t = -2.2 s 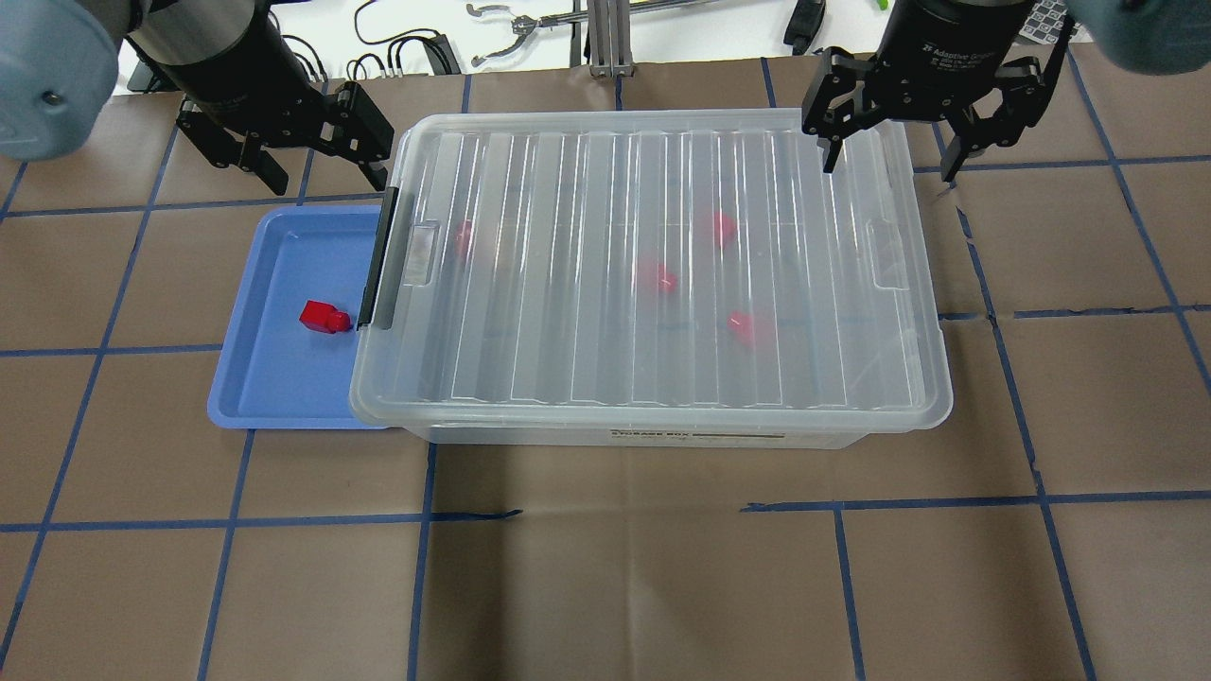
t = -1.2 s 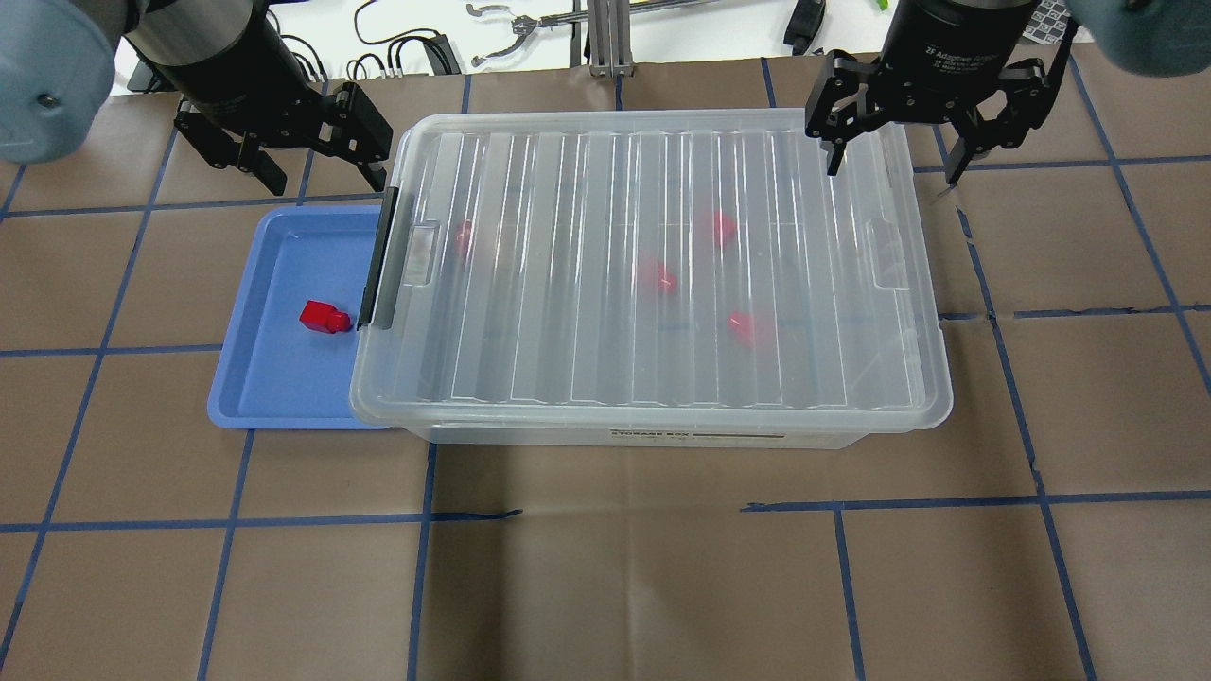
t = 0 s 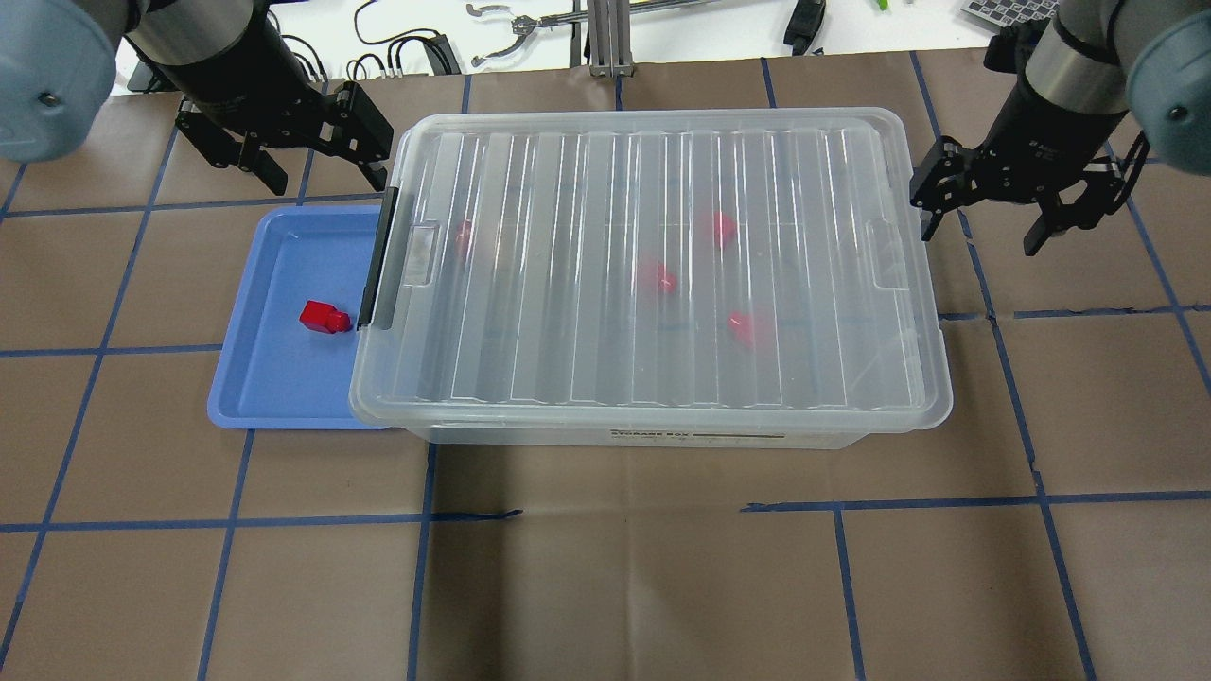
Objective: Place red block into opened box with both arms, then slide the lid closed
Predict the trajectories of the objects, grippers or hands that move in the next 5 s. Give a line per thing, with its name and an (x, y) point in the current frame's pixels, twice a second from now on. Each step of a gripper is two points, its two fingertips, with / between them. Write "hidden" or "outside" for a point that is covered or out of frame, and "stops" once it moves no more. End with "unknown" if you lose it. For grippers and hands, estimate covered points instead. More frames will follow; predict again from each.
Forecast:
clear plastic lid: (653, 267) (653, 267) (653, 267) (681, 263) (729, 263) (781, 265) (825, 267) (855, 269) stops
robot's left gripper: (289, 187)/(380, 183) (290, 187)/(381, 183) (290, 187)/(380, 183) (290, 187)/(380, 183) (286, 186)/(376, 184) (278, 165)/(360, 187) (288, 155)/(348, 200) (258, 140)/(297, 199) (224, 156)/(245, 217) (254, 197)/(256, 259) (277, 232)/(262, 292)
robot's right gripper: (931, 229)/(1024, 245) (913, 273)/(1000, 288) (911, 277)/(996, 287) (938, 268)/(1024, 268) (982, 270)/(1071, 270) (1035, 277)/(1126, 276) (1083, 285)/(1176, 284) (1116, 291)/outside (1131, 274)/outside (1073, 210)/(1176, 211) (944, 157)/(1049, 165)

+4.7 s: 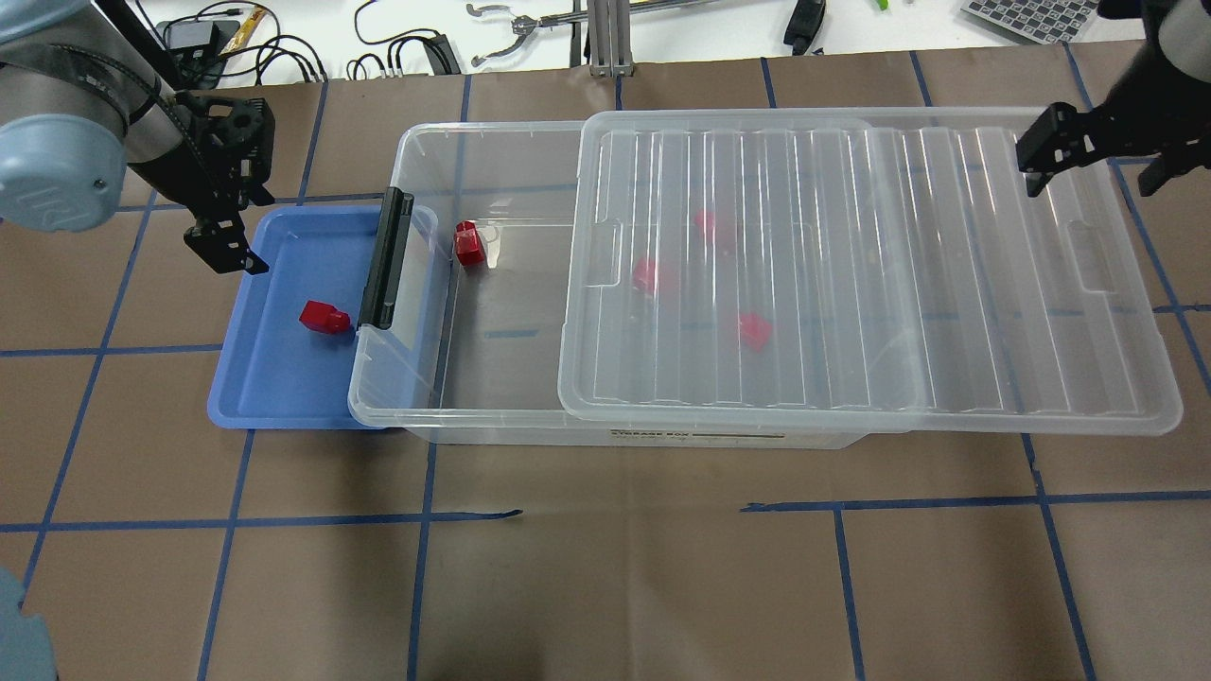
red block: (325, 318) (325, 318) (325, 318) (325, 318) (324, 311) (322, 291) (322, 257) (358, 234) (458, 252) (498, 280) (503, 296)
robot's left gripper: (266, 206)/(261, 269) (278, 245)/(260, 302) (306, 268)/(288, 322) (324, 288)/(307, 340) (326, 303)/(316, 328) (319, 285)/(311, 306) (307, 253)/(298, 277) (350, 228)/(341, 252) (464, 240)/(460, 264) (490, 271)/(488, 293) (495, 288)/(493, 309)
robot's right gripper: (1036, 187)/(1139, 189) (899, 155)/(1005, 162) (835, 163)/(944, 172) (833, 162)/(943, 172) (830, 152)/(938, 161) (830, 147)/(936, 155) (836, 150)/(943, 157) stops

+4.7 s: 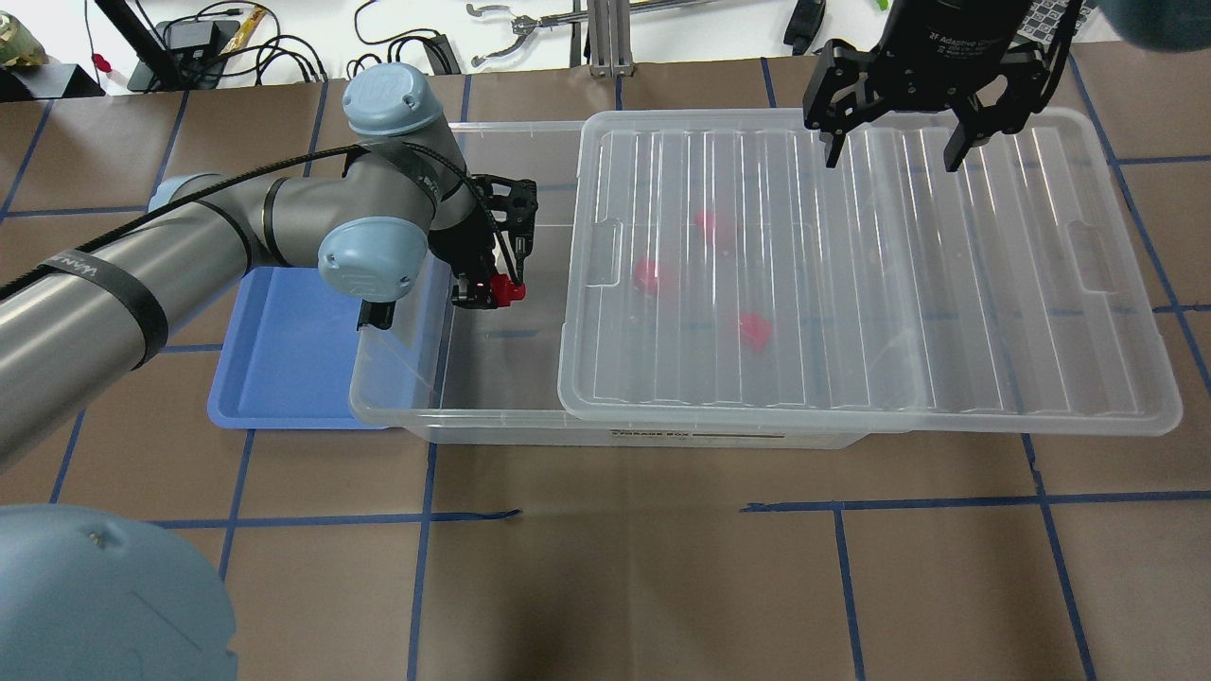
clear plastic lid: (863, 269) (863, 269) (863, 269) (863, 269) (863, 269) (863, 269) (863, 269) (863, 269) (863, 269) (855, 269) (830, 270)
robot's left gripper: (492, 280)/(490, 302) (497, 292)/(495, 314) (494, 278)/(491, 318) (467, 230)/(463, 290) (420, 171)/(434, 233) (348, 145)/(409, 192) (318, 142)/(403, 165) (278, 152)/(369, 162) (268, 158)/(359, 168) stops
robot's right gripper: (837, 153)/(944, 160) (837, 154)/(944, 161) (839, 154)/(946, 161) (839, 154)/(946, 161) (875, 149)/(981, 153) (1038, 169)/(1144, 173) (1177, 236)/outside outside (1204, 303)/outside (1164, 302)/outside (1133, 305)/outside

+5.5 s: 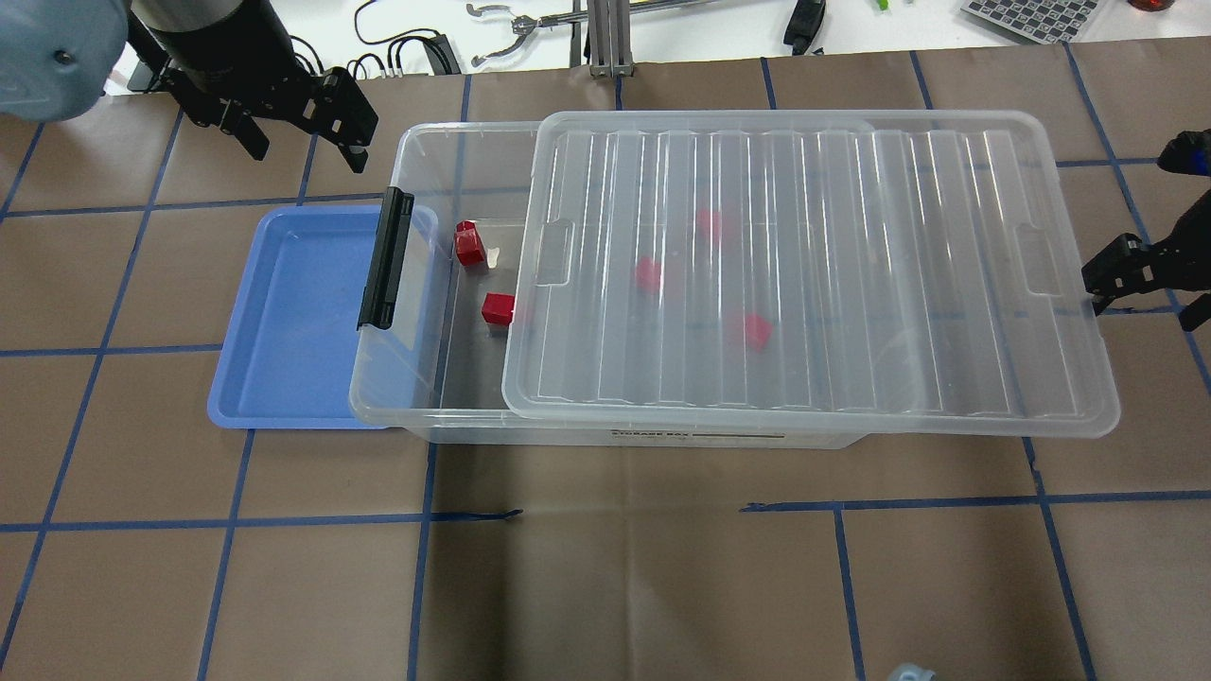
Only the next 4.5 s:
clear plastic lid: (806, 270) (771, 268) (735, 265) (700, 263) (680, 262) (661, 264) stops
robot's right gripper: (1092, 310)/(1181, 324) (1054, 304)/(1143, 315) (1018, 297)/(1105, 309) (988, 292)/(1072, 305) (966, 288)/(1048, 302) (942, 288)/(1023, 299) (948, 234)/(1035, 243) (888, 171)/(988, 185) (833, 166)/(940, 177) (834, 169)/(943, 178)

